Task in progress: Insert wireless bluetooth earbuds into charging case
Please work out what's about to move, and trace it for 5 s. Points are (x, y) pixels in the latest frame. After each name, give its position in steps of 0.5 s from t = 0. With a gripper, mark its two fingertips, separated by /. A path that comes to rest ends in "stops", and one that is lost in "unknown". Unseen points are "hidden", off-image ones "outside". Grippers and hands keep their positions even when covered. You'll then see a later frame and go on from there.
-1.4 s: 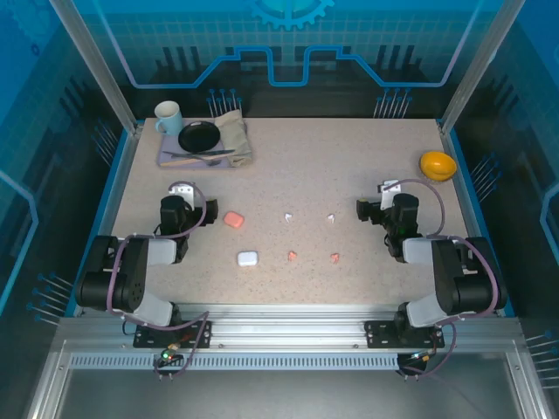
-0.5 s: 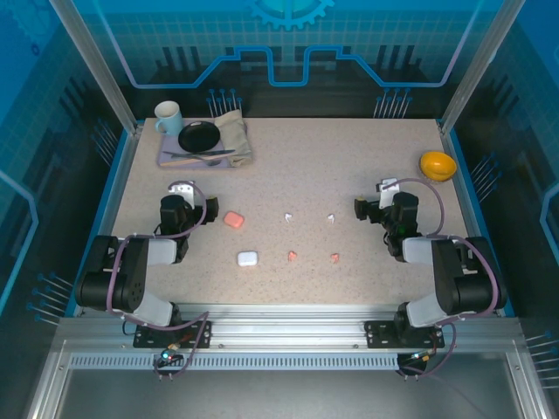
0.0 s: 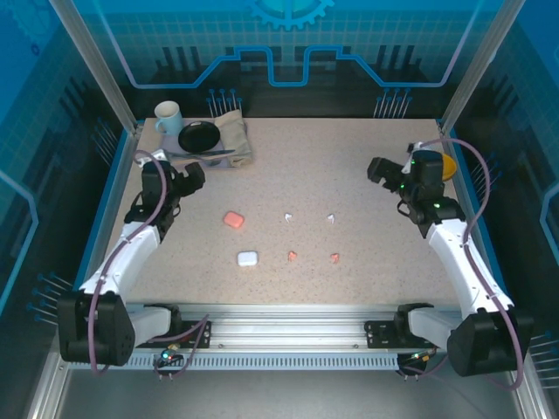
white charging case: (247, 258) (247, 258) (247, 258) (247, 258) (248, 259) (257, 249) (290, 196) (282, 192) (276, 194) stops
robot's left gripper: (164, 178)/(194, 167) (180, 204)/(205, 185) (169, 199)/(194, 178) (167, 199)/(191, 178) (169, 199)/(192, 178) (179, 197)/(201, 176) (220, 215)/(235, 200) (255, 217)/(268, 211) (265, 197)/(275, 193) (269, 194)/(276, 191) (271, 191)/(275, 190)
robot's right gripper: (381, 161)/(408, 174) (269, 226)/(299, 228) (241, 251)/(268, 250) (237, 253)/(262, 252) (240, 255)/(258, 255) (250, 243)/(268, 244) (285, 186)/(300, 196) (278, 181)/(289, 195) (271, 181)/(280, 195) stops

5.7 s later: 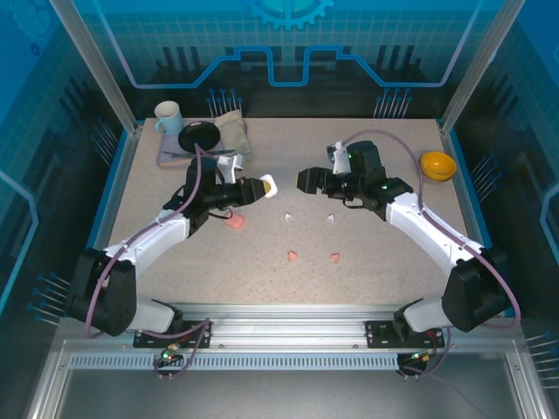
white charging case: (268, 186) (272, 190) (273, 190) (273, 190) (273, 190) (273, 188) (274, 187) (275, 186) (275, 186) (278, 188) (284, 197)
robot's left gripper: (267, 186)/(270, 186) (271, 191)/(274, 191) (271, 192)/(273, 192) (271, 191)/(273, 191) (270, 191)/(272, 191) (271, 188)/(274, 188) (272, 188)/(274, 188) (274, 186)/(276, 186) (275, 187)/(278, 187) (274, 186)/(281, 187) (267, 175)/(280, 181)
robot's right gripper: (300, 176)/(320, 182) (278, 189)/(295, 187) (289, 182)/(306, 182) (291, 179)/(307, 180) (277, 185)/(291, 185) (285, 187)/(298, 189) (294, 185)/(302, 187) (286, 186)/(291, 187) (282, 186)/(285, 186) (283, 186)/(283, 186) (293, 189)/(293, 189)

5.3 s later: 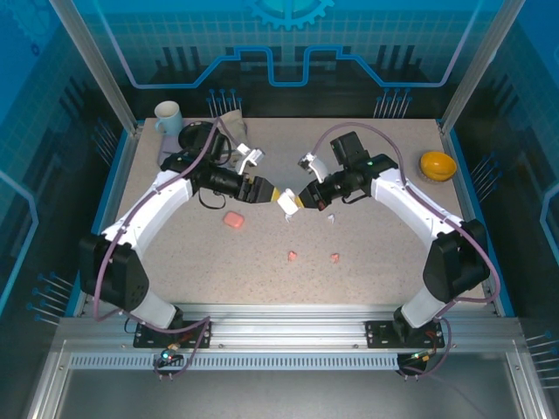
white charging case: (287, 202) (282, 216) (281, 218) (282, 216) (283, 215) (279, 208) (263, 203) (261, 201) (259, 200) (257, 199) (253, 195)
robot's left gripper: (267, 193)/(278, 197) (271, 207)/(278, 210) (274, 213)/(279, 214) (277, 218)/(281, 219) (279, 218)/(281, 218) (274, 211)/(277, 213) (260, 206)/(264, 210) (259, 204)/(263, 209) (262, 209)/(266, 214) (255, 203)/(260, 208) (251, 200)/(256, 204)
robot's right gripper: (300, 199)/(300, 199) (291, 214)/(292, 214) (291, 211)/(291, 211) (291, 210)/(291, 210) (291, 209)/(294, 206) (307, 176)/(321, 176) (311, 182)/(325, 189) (302, 189)/(316, 193) (297, 199)/(312, 202) (305, 232)/(323, 237) (302, 199)/(320, 205)

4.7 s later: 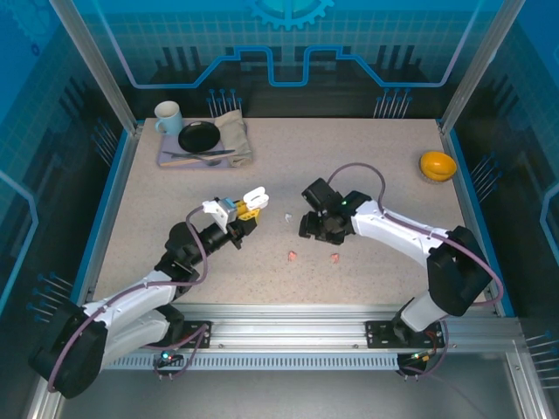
white charging case: (256, 198) (251, 194) (250, 193) (250, 192) (250, 192) (250, 192) (250, 192) (250, 192) (252, 194) (261, 190) (275, 176)
white earbud: (288, 216) (288, 216) (288, 216) (288, 216) (288, 216) (288, 217) (289, 218) (292, 216) (300, 208) hidden hidden
robot's left gripper: (254, 202)/(258, 207) (249, 198)/(254, 202) (248, 197)/(253, 200) (248, 196)/(253, 200) (247, 196)/(253, 200) (247, 196)/(253, 200) (247, 196)/(253, 200) (248, 196)/(253, 200) (249, 199)/(254, 203) (257, 195)/(262, 199) (273, 180)/(277, 185)
robot's right gripper: (309, 227)/(327, 233) (293, 202)/(310, 206) (286, 209)/(301, 211) (285, 212)/(298, 213) (285, 211)/(296, 212) (286, 211)/(296, 212) (287, 212)/(295, 213) (291, 210)/(298, 211) (302, 192)/(309, 194) (309, 156)/(315, 159) (292, 151)/(298, 152)

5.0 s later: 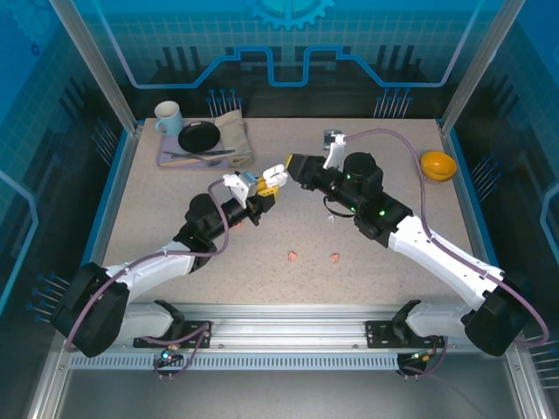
white charging case: (275, 176) (280, 166) (282, 162) (283, 161) stops
robot's left gripper: (273, 180)/(277, 185) (283, 172)/(289, 176) (280, 166)/(285, 170) (280, 166)/(286, 170) (281, 166)/(286, 170) stops
robot's right gripper: (292, 151)/(298, 152) (287, 148)/(293, 149) (293, 153)/(299, 154) (289, 155)/(294, 156) (287, 154)/(293, 155) (288, 156)/(293, 156) (289, 158)/(294, 159) (289, 161)/(294, 161) (286, 163)/(294, 162) (288, 160)/(298, 160) (288, 155)/(301, 156)

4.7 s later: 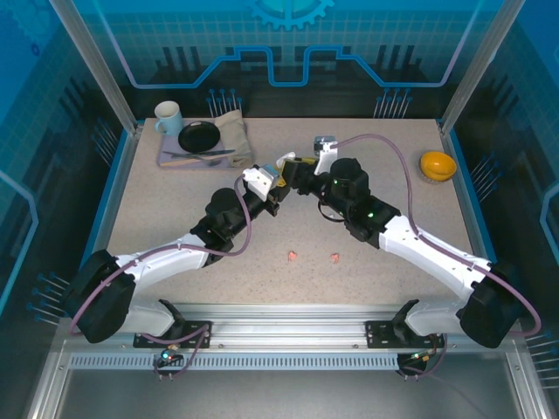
white charging case: (287, 164) (287, 163) (285, 164) (282, 175) (283, 185) stops
white earbud: hidden hidden (283, 170) (278, 180) (278, 189) stops
robot's left gripper: (284, 169)/(290, 173) (284, 168)/(290, 173) (283, 167)/(288, 171) (276, 178)/(280, 183) (280, 189)/(282, 194) (278, 186)/(281, 192) stops
robot's right gripper: (289, 157)/(300, 157) (287, 153)/(304, 155) (317, 143)/(335, 149) (340, 170)/(360, 180) (345, 204)/(364, 216) (326, 197)/(345, 203) (321, 209)/(338, 206) (325, 213)/(340, 210) (327, 216)/(339, 213) stops

